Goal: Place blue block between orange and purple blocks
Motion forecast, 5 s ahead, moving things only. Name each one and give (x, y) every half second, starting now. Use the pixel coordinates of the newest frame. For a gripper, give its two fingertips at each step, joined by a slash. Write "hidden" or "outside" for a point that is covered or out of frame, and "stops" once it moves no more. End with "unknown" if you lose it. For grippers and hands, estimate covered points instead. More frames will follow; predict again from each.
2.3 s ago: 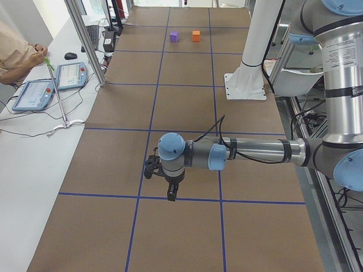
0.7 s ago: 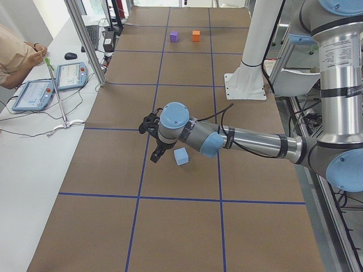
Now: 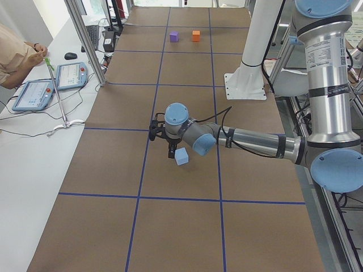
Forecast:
light blue block: (181, 156) (181, 156) (181, 156) (181, 156) (182, 156) (182, 151) (182, 146) (177, 126) (175, 99) (176, 86) (176, 83)
robot's left gripper: (172, 155)/(174, 138) (178, 155)/(176, 140) (185, 161)/(182, 147) (185, 162)/(182, 148) (183, 163)/(180, 150) (181, 163)/(180, 152) (182, 154)/(183, 145) (177, 136)/(179, 128) (172, 102)/(174, 95) (177, 87)/(178, 81) (175, 87)/(176, 81)

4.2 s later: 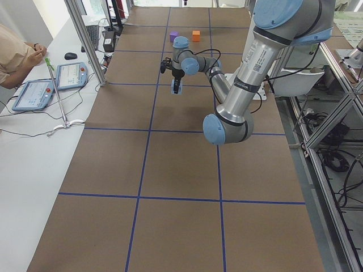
light blue block: (176, 87) (176, 85) (175, 82) (175, 82) (175, 82) (175, 82) (175, 82) (175, 82) (175, 82) (175, 81) (172, 77)
robot's left gripper: (176, 94)/(177, 87) (175, 85)/(176, 80) (175, 85)/(176, 78) (163, 74)/(165, 64) (150, 89)/(157, 79) (142, 127)/(151, 116) (146, 171)/(154, 155) (157, 187)/(165, 169) (159, 189)/(167, 170) stops
robot's right gripper: (185, 4)/outside (185, 4)/outside (184, 4)/outside (181, 2)/outside (173, 6)/(169, 4) (171, 27)/(169, 24) (174, 48)/(172, 43) (173, 69)/(172, 61) (171, 78)/(170, 69) (174, 81)/(173, 73) (176, 83)/(175, 76)

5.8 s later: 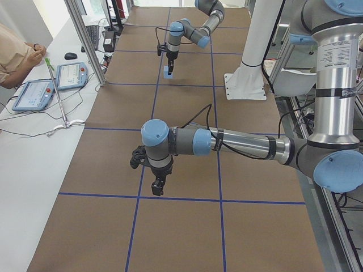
light blue block: (168, 72) (171, 51) (174, 35) (178, 33) (182, 31) (185, 34) (185, 36) stops
robot's right gripper: (169, 73)/(168, 68) (169, 47)/(168, 42) (174, 34)/(173, 30) (181, 29)/(181, 26) (183, 31)/(182, 28) (185, 34)/(184, 30) (185, 35)/(184, 30) (183, 27)/(182, 22) (183, 5)/(181, 1) (185, 0)/outside (186, 0)/outside

